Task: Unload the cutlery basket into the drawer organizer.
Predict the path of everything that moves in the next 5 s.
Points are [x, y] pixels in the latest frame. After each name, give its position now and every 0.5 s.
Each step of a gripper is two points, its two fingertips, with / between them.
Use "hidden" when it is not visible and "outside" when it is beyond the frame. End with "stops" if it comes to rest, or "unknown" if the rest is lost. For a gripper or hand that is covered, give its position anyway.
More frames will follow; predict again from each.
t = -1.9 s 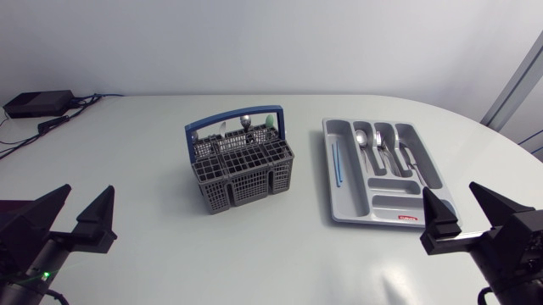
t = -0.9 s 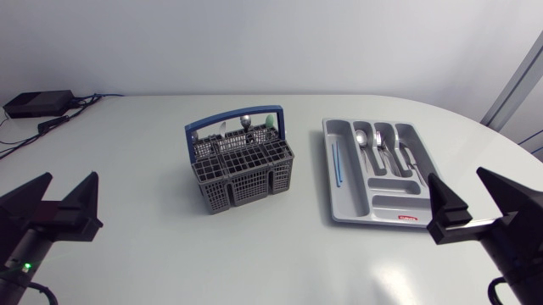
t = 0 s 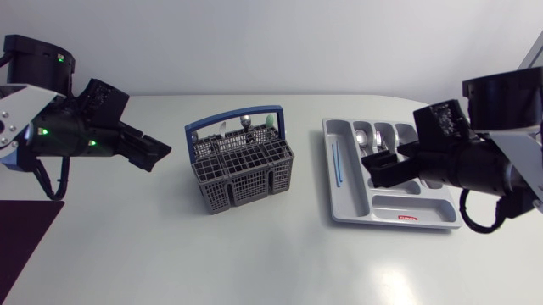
grey cutlery basket with blue handle: [242, 165] [242, 165] [242, 165] [242, 165] [243, 172] stops
green plastic spoon: [269, 140] [269, 140] [269, 140] [258, 137] [237, 144] [221, 152] [221, 152] [215, 152] stops
metal spoon: [249, 141] [249, 141] [249, 141] [242, 143] [228, 154] [216, 163] [216, 163] [212, 164] stops
white plastic spoon: [226, 147] [226, 147] [226, 147] [223, 153] [220, 168] [217, 180] stops
metal spoon: [202, 154] [202, 154] [202, 154] hidden hidden [213, 202] [213, 202] [213, 203] [215, 202] hidden [218, 202]
robot's left gripper: [144, 141]/[173, 158] [171, 142]/[179, 149] [185, 137]/[191, 142] [199, 142]/[204, 147] [229, 170]/[233, 179] [186, 156]/[191, 164] [193, 212]/[194, 222] [205, 223]/[206, 234] [226, 238]/[226, 250] [234, 242]/[234, 255] [189, 219]/[191, 233]
robot's right gripper: [360, 163]/[398, 152] [338, 161]/[346, 158] [297, 171]/[298, 170] [284, 162]/[284, 162] [275, 140]/[275, 140] [290, 139]/[291, 139] [286, 151]/[287, 150] [269, 145]/[270, 145] [274, 139]/[274, 138] [291, 154]/[292, 153] [251, 192]/[252, 191]

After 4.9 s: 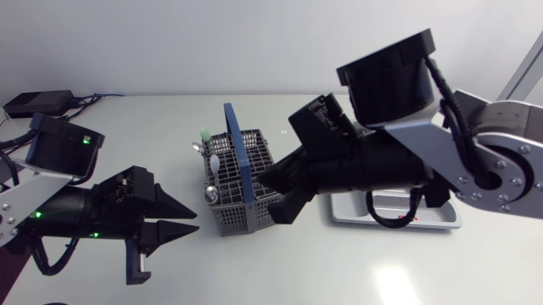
grey cutlery basket with blue handle: [243, 175] [243, 175] [244, 174] [250, 168] [254, 163] [255, 163] [256, 162] [251, 163] [245, 166] stops
green plastic spoon: [212, 152] [212, 152] [212, 152] [212, 151] [213, 151] [214, 151] [215, 152] [208, 162] [204, 179] [204, 186] [203, 186]
metal spoon: [210, 164] [210, 164] [212, 164] [218, 162] [223, 161] [224, 161] [225, 161] [223, 169] [226, 182] [228, 186] [227, 186]
white plastic spoon: [218, 180] [218, 180] [220, 179] [230, 174] [240, 170] [241, 170] [242, 170] [246, 172] [251, 175] stops
metal spoon: [218, 202] [218, 202] [222, 201] [242, 194] [256, 188] [257, 187] [259, 187] [270, 185] [279, 180] stops
robot's left gripper: [196, 224]/[198, 237] [170, 191]/[175, 202] [166, 181]/[172, 191] [173, 183]/[178, 192] [188, 150]/[193, 155] [201, 138]/[206, 141] [213, 141]/[217, 144] [206, 153]/[210, 156] [195, 172]/[199, 177] stops
robot's right gripper: [257, 183]/[258, 182] [232, 207]/[233, 206] [233, 198]/[234, 197] [271, 177]/[272, 176] [295, 172]/[296, 171] [310, 185]/[311, 185] [298, 175]/[299, 175] [298, 166]/[299, 166] [292, 150]/[293, 149] [291, 149]/[292, 148] [292, 158]/[293, 158]

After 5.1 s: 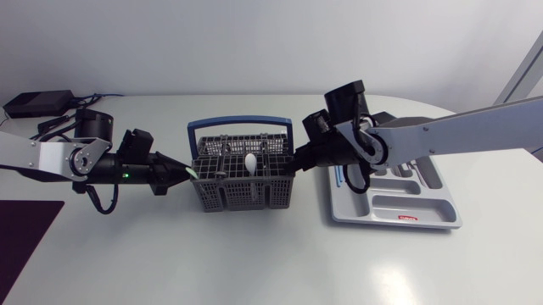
robot's left gripper: [195, 174]/[199, 179] [168, 156]/[173, 164] [179, 161]/[177, 193] [193, 163]/[180, 198] [199, 159]/[191, 176] [195, 165]/[192, 171] [194, 167]/[192, 170] [198, 156]/[187, 176] [205, 164]/[198, 175] [196, 166]/[191, 172] [196, 169]/[192, 175]
robot's right gripper: [293, 159]/[294, 159] [308, 148]/[321, 143] [303, 174]/[328, 147] [301, 194]/[323, 159] [303, 196]/[324, 161] [304, 195]/[326, 160] [308, 203]/[330, 168] [310, 201]/[331, 167] [310, 201]/[331, 168] [312, 198]/[334, 166] [316, 200]/[337, 169]

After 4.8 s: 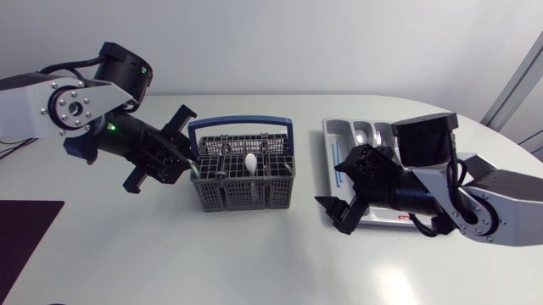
green plastic spoon: [204, 185] [203, 185] [203, 185] [200, 181] [193, 170] [184, 158] [200, 146] [253, 135] [293, 138] [306, 144] [307, 147]
robot's left gripper: [196, 166]/[192, 172] [194, 171]/[191, 174] [193, 175]/[192, 176] [190, 168]/[189, 168] [182, 152]/[182, 153] [173, 141]/[173, 142] [169, 129]/[168, 130] [222, 100]/[222, 101] [269, 125]/[269, 125] [278, 136]/[278, 136] [277, 140]/[277, 141]
robot's right gripper: [315, 201]/[336, 170] [315, 201]/[337, 170] [316, 201]/[337, 170] [317, 204]/[338, 173] [317, 203]/[339, 172] [318, 201]/[340, 169] [320, 199]/[343, 167] [330, 176]/[363, 139] [306, 164]/[342, 125] [293, 158]/[315, 132] [298, 152]/[310, 137]

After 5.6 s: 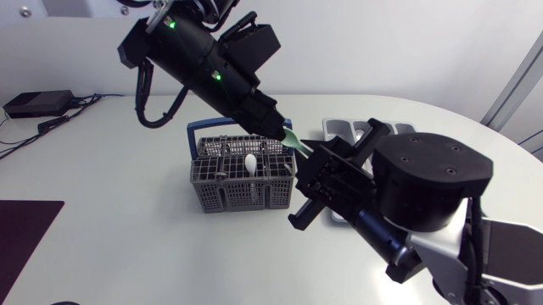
green plastic spoon: [310, 152] [312, 156] [314, 159] [354, 173] [386, 190] [402, 197] [405, 207] [406, 216] stops
robot's left gripper: [282, 146]/[282, 146] [282, 147]/[282, 148] [272, 130]/[296, 146] [223, 79]/[250, 93] [206, 113]/[209, 157] [211, 138]/[202, 184] [215, 154]/[203, 196] [218, 159]/[207, 198] [221, 168]/[216, 197] [223, 173]/[222, 187] [223, 176]/[222, 180]
robot's right gripper: [296, 150]/[302, 142] [298, 148]/[300, 146] [298, 148]/[300, 146] [336, 169]/[338, 167] [366, 197]/[367, 195] [390, 204]/[390, 202] [398, 210]/[398, 208] [402, 219]/[400, 196] [401, 219]/[402, 184] [401, 227]/[403, 190] [400, 230]/[403, 192]

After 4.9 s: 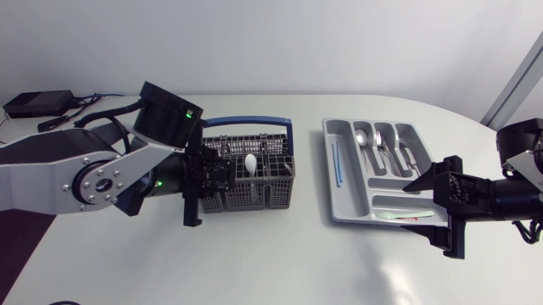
metal spoon: hidden hidden [229, 178] [225, 164] [219, 138] [275, 151] [321, 160] [328, 152] [332, 152] [333, 156] [333, 160]
robot's left gripper: [223, 176]/[223, 181] [223, 175]/[223, 176] [222, 165]/[221, 166] [215, 147]/[215, 148] [210, 126]/[210, 127] [267, 117]/[268, 119] [289, 144]/[291, 144] [300, 141]/[301, 141] [303, 142]/[305, 143] [307, 146]/[308, 147] [305, 152]/[306, 152]
robot's right gripper: [400, 231]/[402, 192] [401, 230]/[404, 191] [402, 233]/[406, 194] [404, 235]/[407, 195] [395, 227]/[402, 183] [361, 196]/[384, 153] [329, 174]/[355, 138] [317, 165]/[332, 145] [315, 163]/[327, 148] [318, 161]/[323, 152] [318, 159]/[319, 157]

